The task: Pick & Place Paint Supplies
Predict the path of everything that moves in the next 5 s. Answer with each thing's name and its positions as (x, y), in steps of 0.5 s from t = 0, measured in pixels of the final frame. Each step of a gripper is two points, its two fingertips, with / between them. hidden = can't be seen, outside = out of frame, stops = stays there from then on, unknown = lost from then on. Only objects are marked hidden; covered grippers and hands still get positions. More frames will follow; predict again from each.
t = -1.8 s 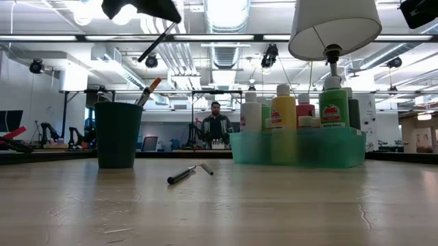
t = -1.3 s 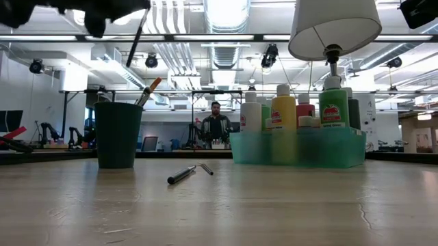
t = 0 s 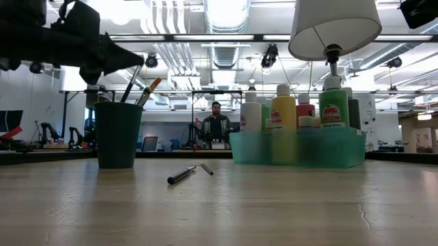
black paintbrush: (130, 88) (129, 109) (123, 129) stops
robot's left gripper: (142, 55)/(142, 55) (145, 74)/(145, 74) (145, 81)/(146, 80) (167, 43)/(169, 38) (213, 21)/(214, 20) (225, 63)/(233, 60) (225, 97)/(238, 94) (196, 122)/(213, 120) (174, 147)/(192, 146) (178, 166)/(196, 163) (182, 169)/(197, 167)

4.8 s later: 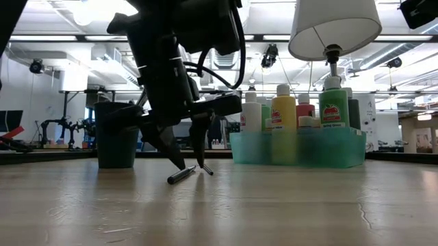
thick black paintbrush: (182, 174) (182, 174) (172, 174) (173, 149) (185, 107) (200, 57) (188, 28) (177, 0) hidden (198, 0) (166, 3)
robot's left gripper: (181, 169)/(199, 166) (184, 170)/(193, 168) (188, 169)/(191, 169) (196, 163)/(196, 162) (228, 103)/(228, 103) (239, 42)/(239, 42) (220, 7)/(220, 7) outside outside outside outside

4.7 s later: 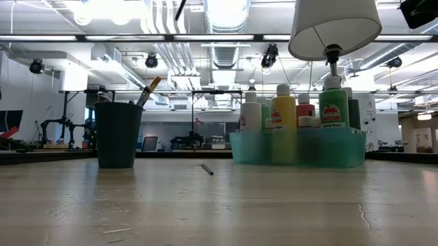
thick black paintbrush: (188, 0) (152, 5) (131, 47) (129, 72) (128, 92) (126, 106) (125, 116) (124, 124) (123, 128) stops
robot's left gripper: outside outside (139, 7)/(139, 7) (139, 27)/(139, 27) (145, 54)/(145, 54) (144, 67)/(144, 67) (146, 73)/(145, 69) (166, 8)/outside outside outside (203, 41)/(217, 36)

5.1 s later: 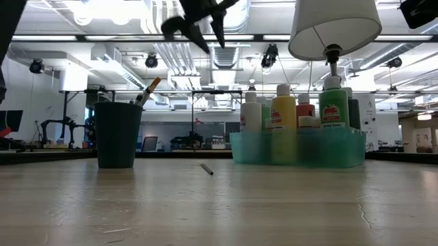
thin paintbrush with orange bristles: (206, 168) (206, 168) (206, 168) (206, 168) (206, 168) (206, 168) (207, 168) (209, 169) (211, 165) (216, 154) (216, 140)
robot's left gripper: (207, 51)/(221, 45) (209, 89)/(224, 85) (194, 112)/(209, 112) (185, 137)/(201, 137) (188, 152)/(205, 151) (189, 159)/(207, 157) (194, 162)/(209, 160) (198, 162)/(205, 161) (209, 160)/(209, 160) (226, 145)/(226, 145) (236, 112)/(236, 112)

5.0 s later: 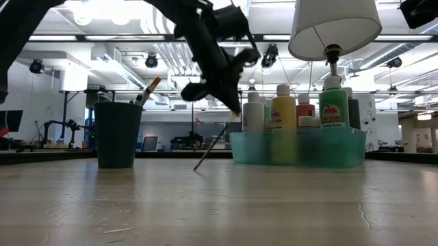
thin paintbrush with orange bristles: (216, 140) (224, 94) (217, 56) hidden hidden (147, 22) (129, 44) (115, 69) (118, 102) (126, 123) (126, 124)
robot's left gripper: (236, 112)/(236, 112) (235, 64)/(235, 64) (219, 20)/(219, 20) outside outside outside outside (123, 31)/(123, 31) (120, 70)/(120, 70) (125, 62)/(123, 55) (129, 32)/(125, 19)

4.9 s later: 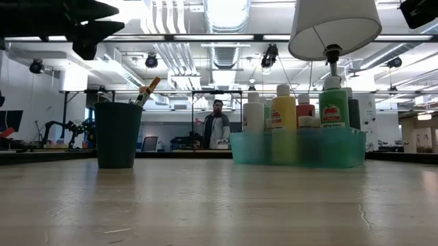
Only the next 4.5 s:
robot's left gripper: (129, 32)/(125, 19) (128, 32)/(123, 16) (110, 41)/(100, 30) (107, 66)/(96, 58) stops
robot's right gripper: (420, 8)/(420, 8) (420, 8)/(420, 8) (420, 8)/(420, 8) (420, 8)/(420, 8) (420, 8)/(420, 8) (420, 8)/(420, 8) outside outside (360, 11)/(360, 11) (345, 61)/(345, 61)

